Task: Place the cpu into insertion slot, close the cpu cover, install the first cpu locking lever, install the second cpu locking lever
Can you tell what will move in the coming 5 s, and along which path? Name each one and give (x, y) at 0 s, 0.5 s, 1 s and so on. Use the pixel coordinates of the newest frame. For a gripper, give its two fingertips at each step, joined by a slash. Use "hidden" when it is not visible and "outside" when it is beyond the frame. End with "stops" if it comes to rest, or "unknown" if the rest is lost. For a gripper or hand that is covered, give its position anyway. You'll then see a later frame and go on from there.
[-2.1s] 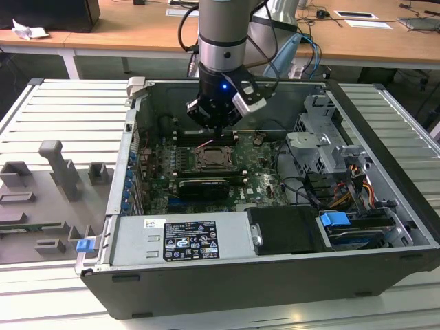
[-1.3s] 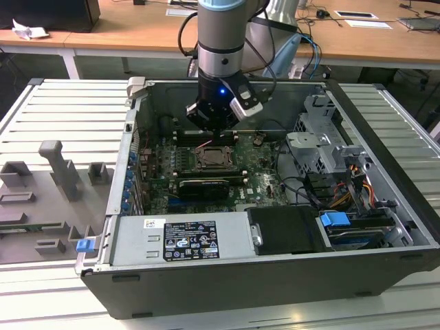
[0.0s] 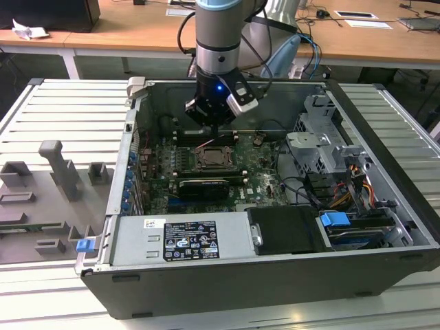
gripper: (214, 139)/(214, 139) (213, 139)/(213, 139) (215, 140)/(214, 140) (217, 142)/(217, 142) (218, 144)/(218, 144) stops

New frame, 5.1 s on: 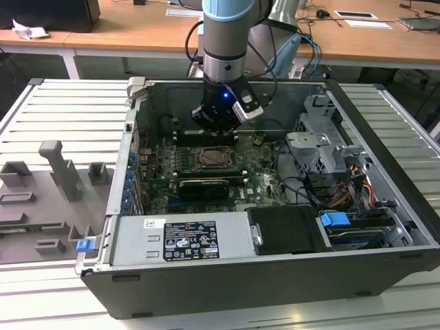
gripper: (219, 145)/(219, 145) (220, 147)/(219, 147) (220, 142)/(220, 142) (221, 136)/(220, 136) (221, 140)/(221, 140) (222, 150)/(222, 150) (223, 157)/(223, 157) (217, 162)/(216, 162) (206, 167)/(206, 167) (204, 170)/(204, 170) (202, 171)/(201, 171)

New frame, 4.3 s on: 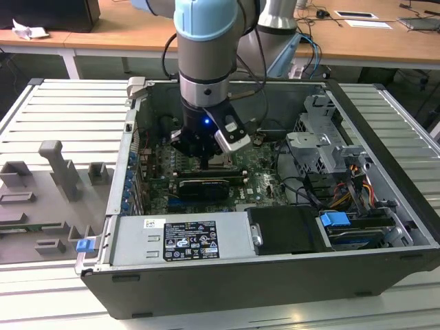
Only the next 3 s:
gripper: (205, 169)/(204, 169) (203, 171)/(202, 171) (201, 172)/(200, 172) (200, 172)/(199, 172) (197, 172)/(196, 173) (196, 171)/(196, 171) (196, 165)/(196, 165)

